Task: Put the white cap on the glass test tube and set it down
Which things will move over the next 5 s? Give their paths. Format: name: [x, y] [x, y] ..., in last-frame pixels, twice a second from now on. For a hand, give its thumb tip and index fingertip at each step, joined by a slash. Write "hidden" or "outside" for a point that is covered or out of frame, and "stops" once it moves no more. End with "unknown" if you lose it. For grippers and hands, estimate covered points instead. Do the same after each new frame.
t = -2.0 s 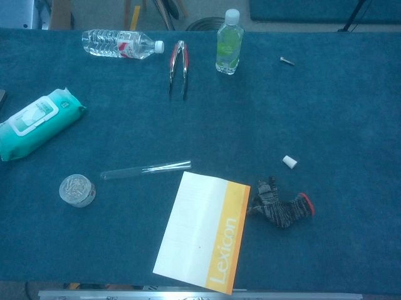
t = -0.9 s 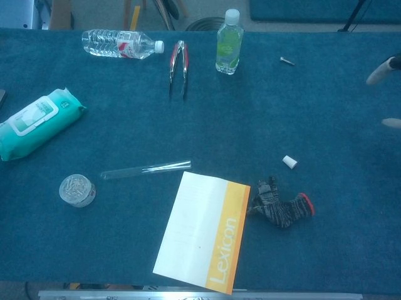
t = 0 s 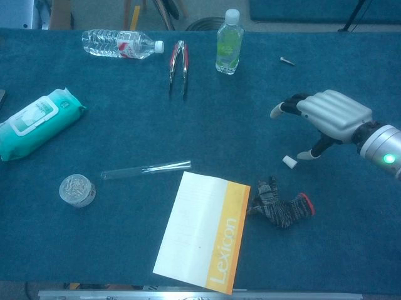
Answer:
white cap: [289, 162] [289, 162] [289, 162] [288, 160] [285, 157] [283, 154] stops
right robot hand: [299, 156]/[272, 116] [302, 164]/[274, 126] [300, 168]/[272, 131] [290, 164]/[265, 127] [288, 158]/[264, 120] [286, 154]/[263, 115] [284, 157]/[264, 125] [286, 162]/[272, 140] [285, 162]/[275, 145] [284, 157]/[276, 146] [284, 159]/[279, 150]

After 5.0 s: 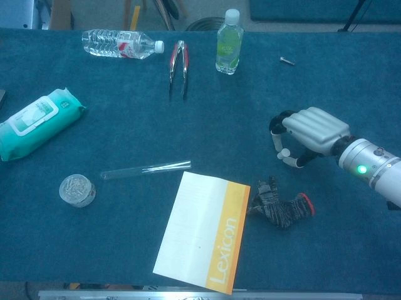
white cap: [284, 154] [283, 151] [279, 129] [283, 95] [285, 74] [286, 73] [293, 70] [301, 68] [305, 67] [307, 67] [312, 66]
glass test tube: [146, 170] [146, 170] [146, 170] [146, 170] [146, 170] [146, 170] [146, 170] [146, 169] [147, 166] [147, 162] [148, 162]
left robot hand: outside outside outside [54, 148]/[54, 123] [81, 153]/[83, 130] [96, 167]/[115, 138] [118, 174]/[134, 148] [129, 177]/[145, 153] [132, 174]/[144, 153] [132, 170]/[139, 155] [138, 170]/[144, 156]
right robot hand: [284, 159]/[279, 150] [284, 156]/[279, 148] [279, 133]/[276, 124] [283, 99]/[281, 88] [285, 78]/[284, 67] [286, 77]/[284, 66] [293, 73]/[292, 63] [301, 72]/[299, 62] [305, 71]/[304, 61] [308, 70]/[306, 60] [313, 70]/[311, 59]

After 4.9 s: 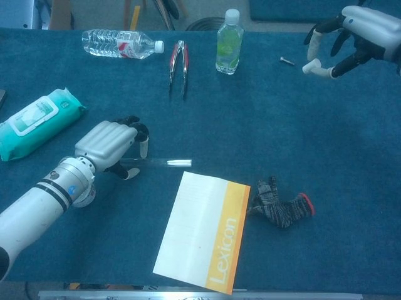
white cap: [311, 66] [315, 65] [317, 63] [316, 60] [309, 58] [293, 56] [276, 59] [250, 62] [226, 63] [215, 65] [211, 67]
glass test tube: [147, 163] [150, 162] [152, 161] [150, 154] [148, 144] [156, 133] [163, 125] [165, 112] [164, 100] stops
left robot hand: [137, 171]/[143, 156] [143, 169]/[147, 157] [145, 167]/[149, 156] [142, 160]/[147, 148] [139, 150]/[143, 138] [145, 141]/[149, 130] [150, 135]/[154, 124] [154, 123]/[158, 112] [155, 113]/[158, 101] [155, 111]/[158, 100] [154, 109]/[157, 100]
right robot hand: [312, 70]/[311, 59] [315, 69]/[314, 58] [318, 67]/[317, 56] [316, 64]/[315, 53] [309, 62]/[309, 51] [294, 60]/[293, 48] [277, 62]/[276, 51] [252, 66]/[250, 54] [228, 67]/[226, 56] [217, 69]/[215, 57] [212, 71]/[211, 58]

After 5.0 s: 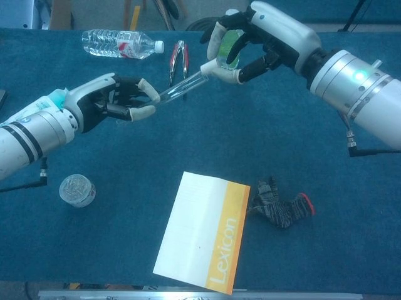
white cap: [211, 67] [212, 66] [214, 69] [210, 72] [207, 74] [211, 88] [208, 97] [193, 126] [179, 145] [176, 146] [174, 144]
glass test tube: [162, 99] [162, 99] [158, 96] [159, 98] [161, 100] [165, 101] [162, 105] [148, 127] [137, 138] [134, 137] [133, 141]
left robot hand: [154, 109]/[157, 100] [154, 109]/[157, 100] [150, 106]/[154, 97] [152, 108]/[155, 99] [155, 110]/[158, 100] [156, 109]/[160, 99] [148, 114]/[152, 104] [137, 131]/[141, 122] [128, 142]/[133, 133] [127, 141]/[132, 133] [126, 138]/[133, 129]
right robot hand: [212, 71]/[211, 58] [214, 71]/[212, 58] [216, 73]/[214, 60] [212, 75]/[210, 63] [207, 77]/[206, 66] [197, 81]/[194, 70] [208, 67]/[206, 59] [236, 54]/[233, 46] [260, 45]/[257, 37] [268, 41]/[265, 32] [284, 34]/[281, 24]

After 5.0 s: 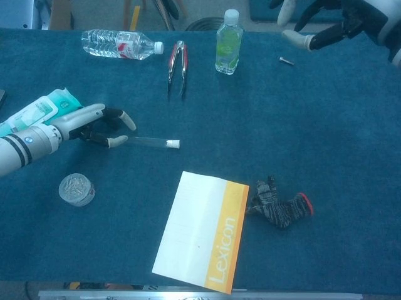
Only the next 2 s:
left robot hand: [126, 138]/[133, 129] [100, 114]/[110, 99] [55, 89]/[62, 65] outside outside
right robot hand: [284, 34]/[281, 24] [330, 36]/[332, 28] outside outside outside

